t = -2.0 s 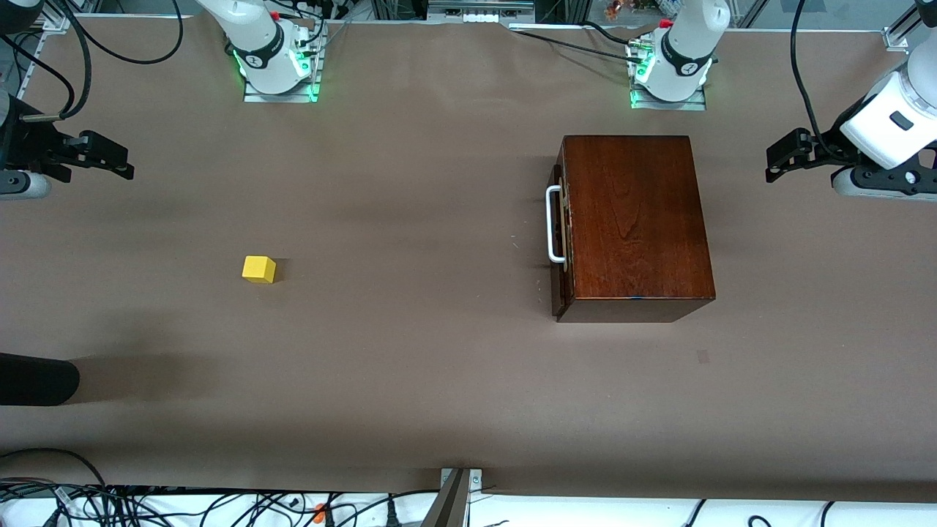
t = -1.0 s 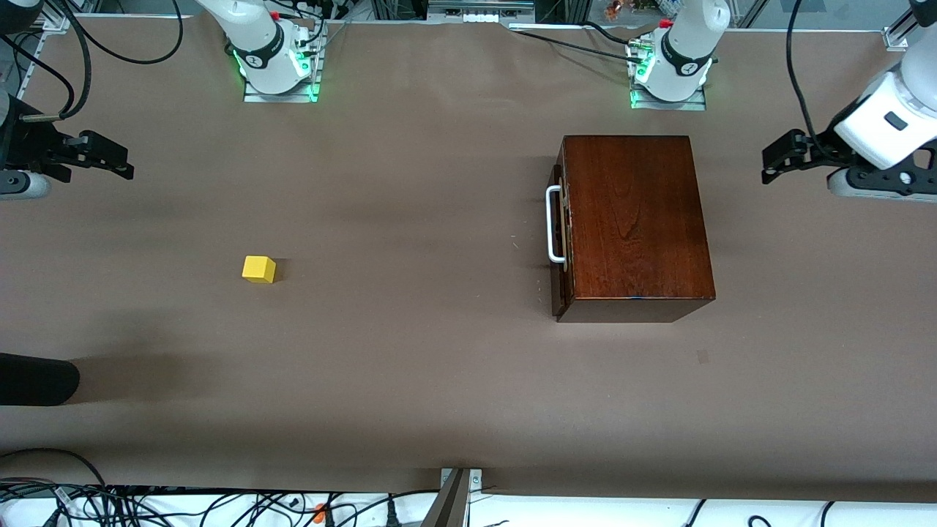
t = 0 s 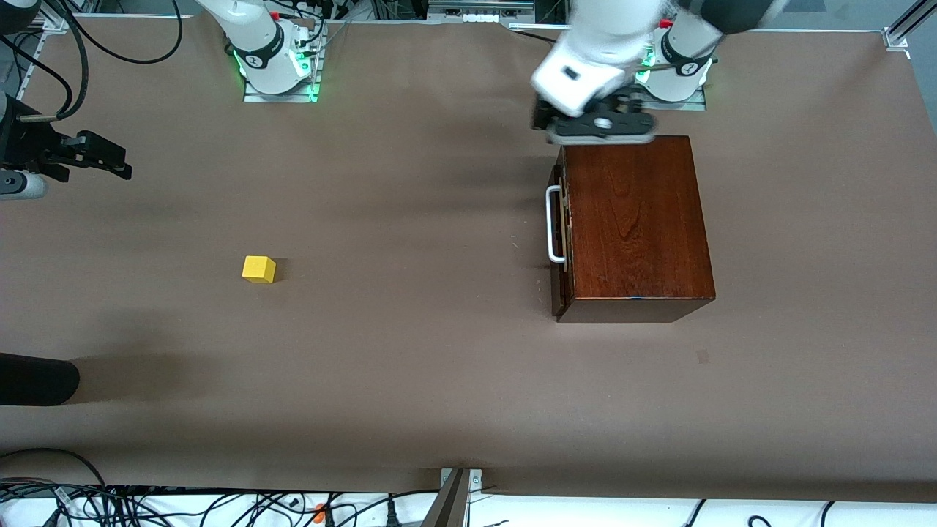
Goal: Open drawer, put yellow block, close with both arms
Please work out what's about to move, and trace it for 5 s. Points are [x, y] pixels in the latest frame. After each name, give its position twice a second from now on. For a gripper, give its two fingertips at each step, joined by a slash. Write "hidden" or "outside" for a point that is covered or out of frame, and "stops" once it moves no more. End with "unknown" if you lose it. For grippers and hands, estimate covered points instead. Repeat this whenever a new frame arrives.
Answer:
wooden drawer with white handle: [622, 225] [622, 225] [622, 225] [622, 225] [622, 225] [622, 225] [620, 225] [612, 225] [603, 225] [591, 225] [578, 225]
robot's left gripper: [553, 138]/[609, 138] [511, 155]/[562, 153] [505, 184]/[552, 182] [506, 198]/[550, 198] [511, 209]/[553, 209] [513, 217]/[554, 218] [511, 221]/[551, 222] [503, 224]/[543, 222] [490, 225]/[530, 222] [479, 224]/[519, 221] [463, 224]/[503, 221]
robot's right gripper: [69, 176]/[127, 174] [69, 176]/[127, 174] [69, 176]/[127, 174] [71, 178]/[129, 176] [74, 181]/[131, 179] [74, 181]/[131, 179] [75, 181]/[131, 179] [74, 182]/[131, 179] [74, 182]/[131, 179] [77, 183]/[133, 180] [119, 219]/[169, 216]

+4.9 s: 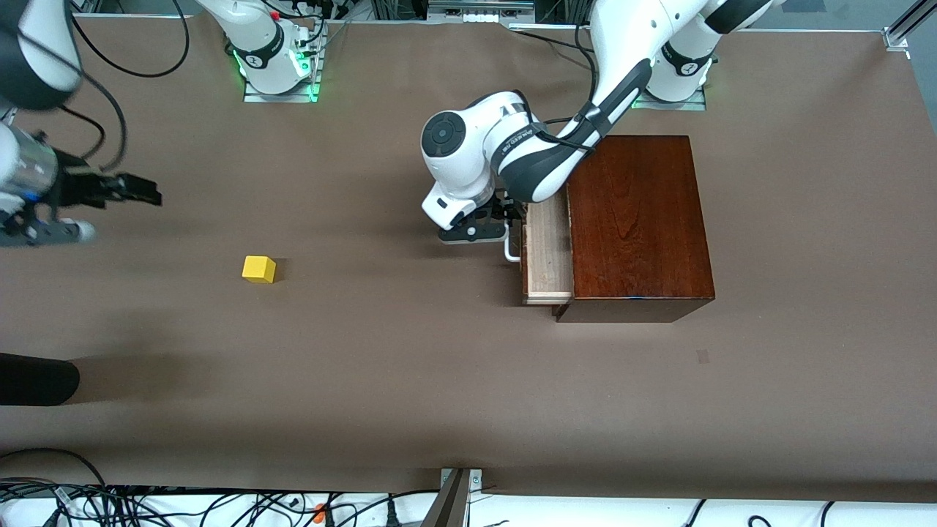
yellow block: [259, 269] [259, 269] [259, 269] [259, 269] [259, 269] [257, 264] [282, 241] [368, 217] [474, 189] [504, 186] [509, 192]
wooden drawer with white handle: [581, 225] [567, 225] [543, 225] [537, 225] stops
robot's left gripper: [467, 224]/[507, 221] [453, 224]/[493, 221] [431, 223]/[471, 222] [418, 221]/[460, 220] [452, 201]/[500, 200] [551, 226]/[602, 224] [624, 241]/[675, 243] [725, 220]/[781, 224] [760, 195]/[819, 202] [775, 183]/[837, 191] [774, 189]/[836, 198]
robot's right gripper: [107, 204]/[158, 202] [151, 253]/[197, 250] [206, 271]/[247, 272] [228, 267]/[266, 268] [246, 268]/[271, 269] [240, 263]/[262, 264] [267, 236]/[290, 243] [357, 212]/[376, 229] [470, 182]/[483, 204] [499, 179]/[509, 201] [506, 183]/[514, 205]

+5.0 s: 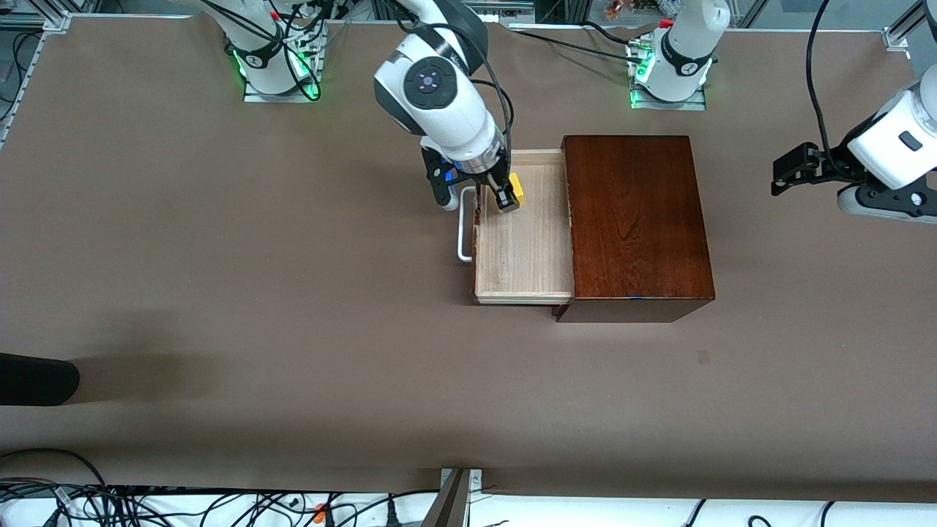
yellow block: [509, 190] [507, 206] stops
robot's left gripper: [775, 189]/[837, 198] [771, 185]/[832, 194] [770, 185]/[831, 194] [769, 185]/[830, 194] [756, 182]/[816, 193] [624, 162]/[680, 179] [498, 119]/[538, 147] [453, 137]/[459, 177] [461, 178]/[456, 216] [468, 190]/[463, 227] [476, 195]/[473, 233]
robot's right gripper: [506, 182]/[514, 204] [505, 195]/[511, 217] [495, 184]/[504, 222] [411, 176]/[433, 218] [251, 207]/[290, 237] [139, 233]/[189, 241] [71, 208]/[126, 206] [59, 176]/[117, 173] [58, 177]/[114, 175] stops

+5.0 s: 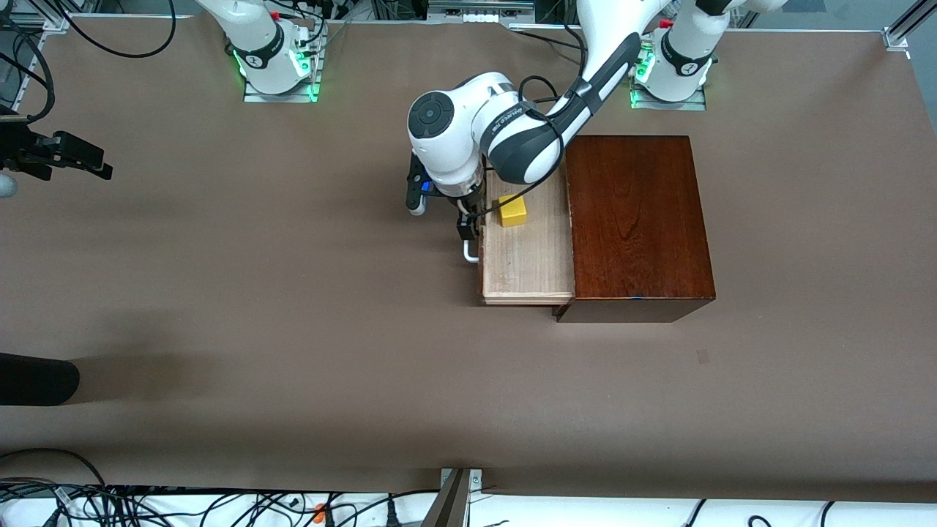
yellow block: [512, 209] [528, 209] [550, 209] [562, 209] hidden hidden hidden hidden hidden hidden hidden
wooden drawer with white handle: [540, 225] [556, 225] [579, 225] [599, 225] [615, 225] stops
robot's left gripper: [478, 195]/[475, 233] [495, 191]/[494, 231] [507, 193]/[506, 233] [541, 192]/[540, 232] [562, 191]/[563, 232] [556, 190]/[558, 231] [515, 171]/[532, 210] [578, 182]/[616, 221] [676, 203]/[734, 230] [746, 180]/[811, 194] [773, 163]/[837, 168]

